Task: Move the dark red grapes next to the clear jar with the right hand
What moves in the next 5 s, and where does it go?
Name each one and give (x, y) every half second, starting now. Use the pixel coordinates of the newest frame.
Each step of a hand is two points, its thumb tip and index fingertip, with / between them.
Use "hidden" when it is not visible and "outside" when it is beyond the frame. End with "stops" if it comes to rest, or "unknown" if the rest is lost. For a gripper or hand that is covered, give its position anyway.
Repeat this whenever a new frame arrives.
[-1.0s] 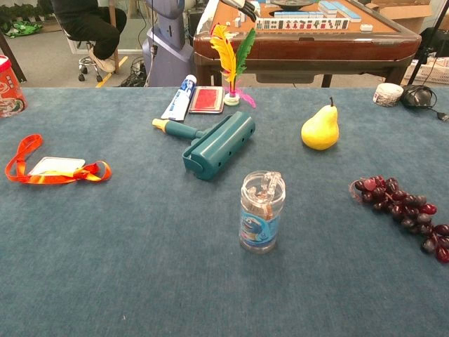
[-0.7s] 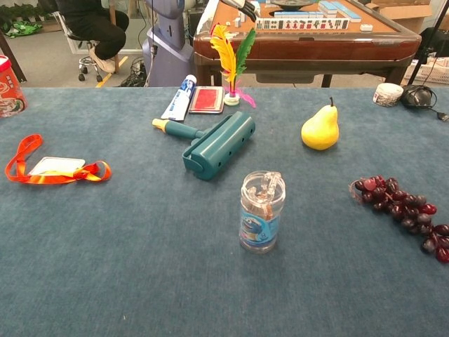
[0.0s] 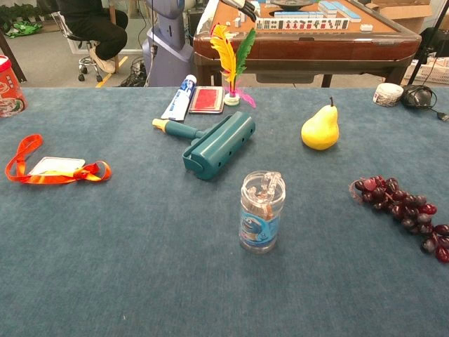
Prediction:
dark red grapes: (405, 210) (405, 210) (405, 210) (386, 207) (360, 200) (349, 191) (351, 187) (352, 187) (352, 187) (348, 186) (329, 185)
right robot hand: outside outside (432, 222)/(429, 180) (404, 210)/(396, 170) (366, 190)/(363, 153) (340, 171)/(341, 135) (362, 167)/(365, 126) (414, 189)/(413, 145) (418, 208)/(415, 166) (393, 204)/(387, 165) (361, 193)/(355, 155)

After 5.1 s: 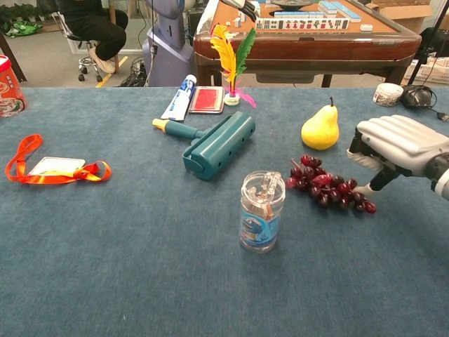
dark red grapes: (325, 185) (304, 188) (304, 194) (304, 194) (304, 194) (300, 192) (291, 188) (292, 186) stops
right robot hand: (354, 190)/(349, 153) (328, 175)/(327, 139) (325, 159)/(327, 123) (347, 181)/(347, 138) (345, 200)/(342, 158) (326, 194)/(320, 156) (313, 171)/(310, 138) (311, 154)/(311, 118) (342, 149)/(340, 103) outside outside

